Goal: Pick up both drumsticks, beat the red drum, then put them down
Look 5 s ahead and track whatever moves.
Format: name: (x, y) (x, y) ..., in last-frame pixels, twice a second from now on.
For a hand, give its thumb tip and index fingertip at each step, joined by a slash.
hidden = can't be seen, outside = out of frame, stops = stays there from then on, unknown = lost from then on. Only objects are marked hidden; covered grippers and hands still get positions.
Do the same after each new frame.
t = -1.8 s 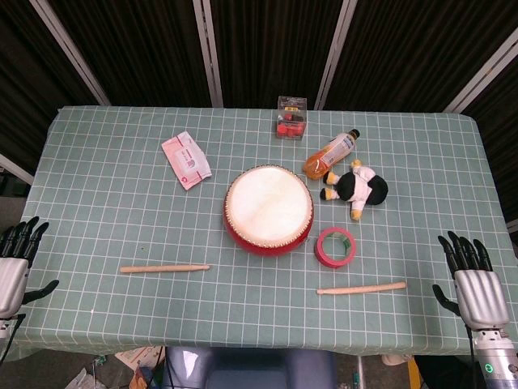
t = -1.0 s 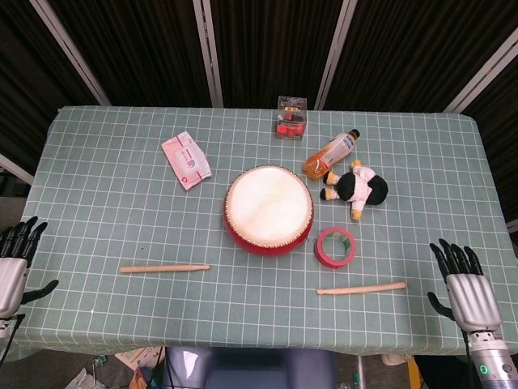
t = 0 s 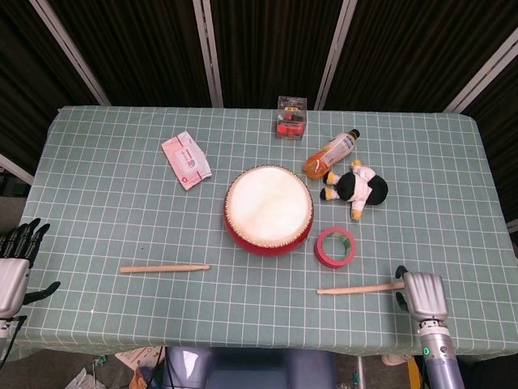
wooden drumstick: (362, 289) (362, 289) (362, 289) (362, 289) (363, 284) (370, 255) (404, 250) stops
left robot hand: (59, 283)/(49, 224) (60, 283)/(50, 224) (60, 283)/(50, 224) (60, 283)/(50, 224) (59, 283)/(49, 224) (59, 283)/(49, 224) (61, 284)/(52, 225) (81, 274)/(77, 248) (108, 270)/(108, 255) (130, 272)/(131, 257) (140, 273)/(141, 262)
right robot hand: (398, 293)/(397, 276) (389, 293)/(389, 279) (386, 293)/(386, 280) (388, 293)/(389, 283) (388, 292)/(389, 284) (401, 268)/(403, 259) (429, 268)/(434, 259) stops

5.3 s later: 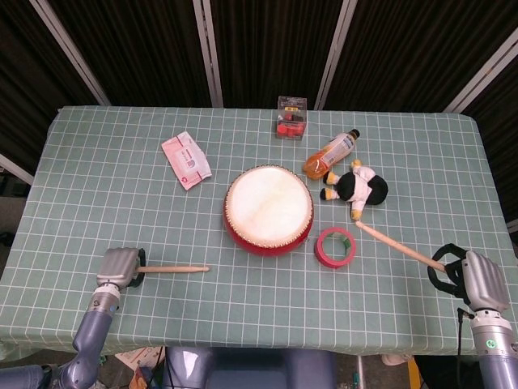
wooden drumstick: (164, 269) (158, 244) (156, 201) (164, 166) (167, 164) (160, 157) (153, 159) (166, 161) (212, 155) (241, 174) (224, 193)
wooden drumstick: (405, 250) (403, 251) (390, 231) (365, 213) (348, 205) (326, 183) (330, 204) (356, 190) (387, 190) (399, 188) (403, 188)
left robot hand: (142, 273)/(143, 264) (133, 249)/(133, 241) (128, 204)/(128, 197) (135, 168)/(136, 160) (139, 166)/(139, 158) (133, 159)/(133, 151) (126, 161)/(126, 153) (139, 163)/(139, 155) (184, 157)/(184, 149) (214, 173)/(215, 165) (200, 196)/(202, 187)
right robot hand: (429, 268)/(434, 259) (428, 269)/(432, 259) (417, 247)/(421, 237) (394, 225)/(398, 215) (377, 214)/(380, 205) (357, 195)/(361, 184) (361, 210)/(363, 201) (387, 199)/(389, 189) (416, 204)/(419, 195) (426, 205)/(430, 196) (430, 206)/(434, 197)

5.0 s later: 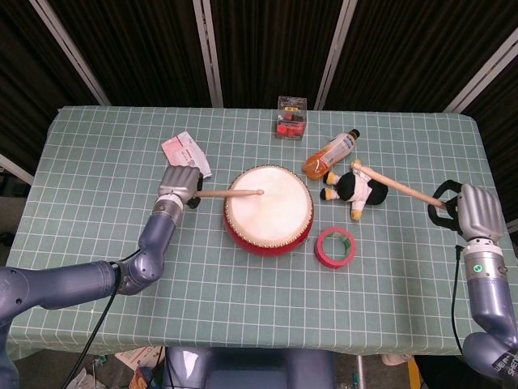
wooden drumstick: (222, 194) (208, 152) (180, 139) (164, 139) (169, 147) (200, 160) (231, 177) (219, 197) (219, 196) (192, 226) (194, 252)
wooden drumstick: (403, 188) (396, 187) (357, 176) (348, 208) (354, 218) (388, 193) (403, 185) (410, 183) (408, 198) (394, 250) (376, 288)
left robot hand: (198, 198)/(200, 189) (180, 154)/(181, 146) (153, 142)/(152, 134) (137, 143)/(136, 135) (142, 150)/(142, 141) (171, 160)/(172, 152) (203, 175)/(205, 166) (195, 195)/(198, 187) (191, 195)/(194, 187) (165, 226)/(167, 218) (168, 252)/(170, 244)
right robot hand: (431, 206)/(435, 197) (423, 203)/(427, 194) (388, 188)/(392, 177) (380, 211)/(379, 202) (381, 214)/(378, 203) (422, 201)/(424, 191) (434, 199)/(437, 189) (441, 199)/(445, 190) (439, 212)/(443, 202) (426, 256)/(427, 246) (409, 290)/(408, 281)

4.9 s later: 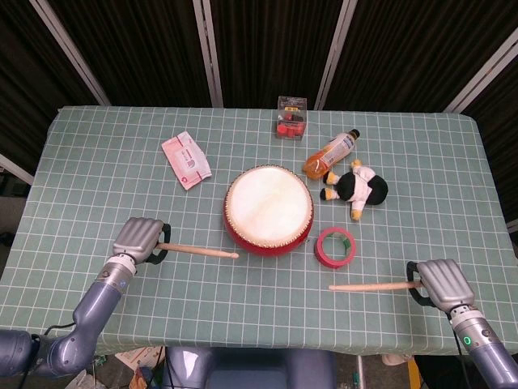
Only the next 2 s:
wooden drumstick: (192, 250) (202, 263) (197, 257) stops
wooden drumstick: (378, 287) (368, 293) (376, 284) (377, 289) (377, 289)
left robot hand: (166, 250)/(168, 241) (177, 261)/(180, 253) (163, 260)/(170, 238) (153, 259)/(161, 224) (83, 277)/(75, 219)
right robot hand: (411, 289)/(410, 280) (401, 293)/(400, 284) (410, 289)/(405, 279) (422, 289)/(414, 259) (442, 277)/(448, 226)

